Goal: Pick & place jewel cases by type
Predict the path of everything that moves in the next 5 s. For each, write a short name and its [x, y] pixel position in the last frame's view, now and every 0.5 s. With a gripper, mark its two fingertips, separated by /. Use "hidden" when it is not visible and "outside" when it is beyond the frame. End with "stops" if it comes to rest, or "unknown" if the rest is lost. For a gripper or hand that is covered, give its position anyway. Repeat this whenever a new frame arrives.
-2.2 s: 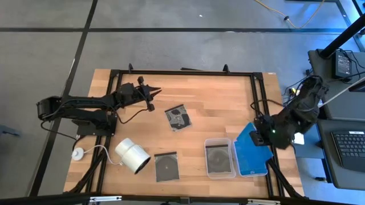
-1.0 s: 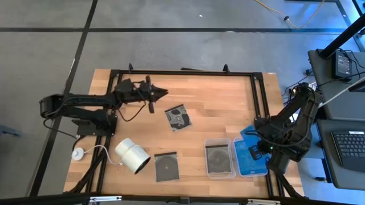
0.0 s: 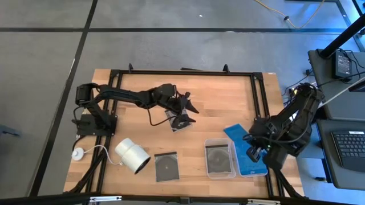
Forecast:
blue jewel case: [240, 141] [237, 140] [235, 140] [229, 138] [228, 135] [226, 133] [223, 133] [222, 131] [219, 128] [217, 124] [212, 110]
robot's left gripper: [199, 113]/[196, 121] [200, 111]/[197, 120] [203, 108]/[200, 117] [208, 123]/[203, 130] [213, 124]/[209, 132] [214, 119]/[210, 127] [214, 117]/[211, 125] [212, 119]/[209, 127] [211, 120]/[208, 128] [210, 123]/[209, 124] [206, 108]/[205, 110]
robot's right gripper: [248, 142]/[249, 141] [246, 140]/[246, 139] [245, 141]/[246, 140] [238, 138]/[239, 137] [234, 135]/[234, 134] [236, 135]/[236, 134] [232, 134]/[232, 133] [230, 133]/[230, 132] [228, 130]/[229, 129] [225, 129]/[225, 126] [225, 127]/[230, 119]

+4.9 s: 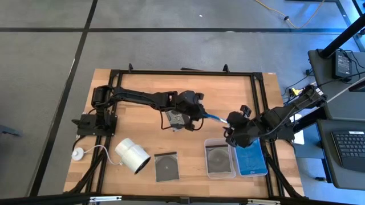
blue jewel case: [214, 118] [202, 80] [194, 81] [188, 82] [193, 81] [200, 81] [200, 82] [203, 86] [204, 87] [204, 91] [205, 91]
robot's left gripper: [208, 114]/[207, 116] [193, 84]/[194, 85] [192, 93]/[192, 94] [182, 87]/[182, 88] [185, 86]/[185, 87] [193, 86]/[193, 87] [193, 86]/[193, 87] [195, 90]/[195, 91] [197, 93]/[197, 94] [200, 98]/[199, 100] [204, 105]/[201, 109]
robot's right gripper: [224, 128]/[227, 121] [225, 104]/[235, 97] [212, 105]/[219, 99] [210, 101]/[212, 95] [216, 91]/[219, 86] [216, 90]/[214, 89] [213, 91]/[212, 91] [214, 87]/[213, 87] stops

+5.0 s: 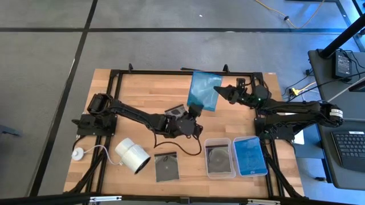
blue jewel case: [205, 91] [209, 85] [222, 102] [258, 141] [254, 155] [256, 157] [254, 154] stops
robot's left gripper: [204, 105]/[201, 109] [197, 125]/[193, 133] [191, 105]/[190, 113] [188, 104]/[187, 112] [188, 104]/[187, 112] [188, 104]/[187, 112] [188, 105]/[187, 112] [187, 105]/[187, 113] [188, 105]/[187, 113] [187, 105]/[187, 113] [184, 109]/[183, 117]
robot's right gripper: [213, 88]/[213, 87] [217, 84]/[217, 83] [227, 97]/[228, 96] [258, 131]/[259, 130] [255, 144]/[257, 144] [254, 147]/[256, 147] [253, 142]/[255, 141] [249, 141]/[251, 141] [249, 144]/[254, 143] [256, 146]/[265, 144] [229, 115]/[236, 109]

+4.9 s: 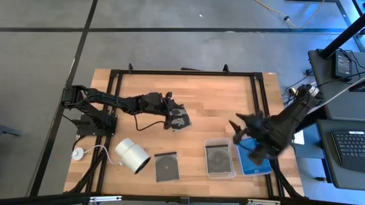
robot's left gripper: [184, 109]/[184, 116] [182, 111]/[182, 118] [172, 101]/[174, 108] [167, 104]/[167, 111] [165, 110]/[164, 117] [163, 109]/[163, 115] [166, 111]/[164, 117] [168, 115]/[167, 121] stops
robot's right gripper: [230, 121]/[236, 115] [210, 113]/[215, 107] [199, 112]/[201, 105] [194, 111]/[195, 104] [191, 121]/[191, 114] [193, 124]/[193, 117] [194, 125]/[194, 118] stops

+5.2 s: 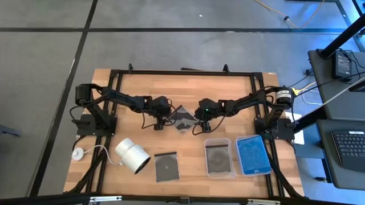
black jewel case with clear lid: [182, 120] [182, 120] [183, 120] [183, 120] [184, 119] [185, 119] [186, 119] [187, 120] [189, 120] stops
robot's left gripper: [170, 117]/[169, 123] [170, 116]/[169, 123] [171, 116]/[170, 123] [172, 115]/[171, 122] [173, 115]/[172, 121] [173, 114]/[172, 120] [174, 113]/[173, 120] [176, 114]/[175, 121] [179, 115]/[177, 122] [182, 119]/[179, 126] [182, 116]/[179, 122]

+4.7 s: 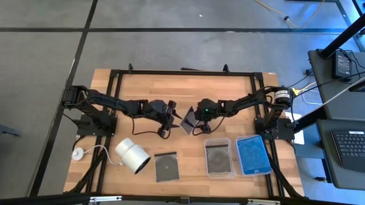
robot's left gripper: [182, 120]/[179, 127] [184, 117]/[181, 122] [187, 116]/[184, 121] [186, 119]/[182, 122] [185, 120]/[183, 121] [185, 122]/[183, 123] [184, 123]/[182, 123] [184, 124]/[182, 125] [181, 126]/[180, 126] [181, 123]/[180, 124] [185, 126]/[184, 127]
robot's right gripper: [195, 127]/[194, 117] [194, 127]/[192, 116] [194, 127]/[192, 116] [194, 127]/[192, 116] [194, 127]/[192, 116] [196, 127]/[195, 117] [198, 128]/[197, 118] [199, 127]/[199, 117] [199, 126]/[200, 116] [211, 118]/[215, 108] [214, 116]/[217, 105]

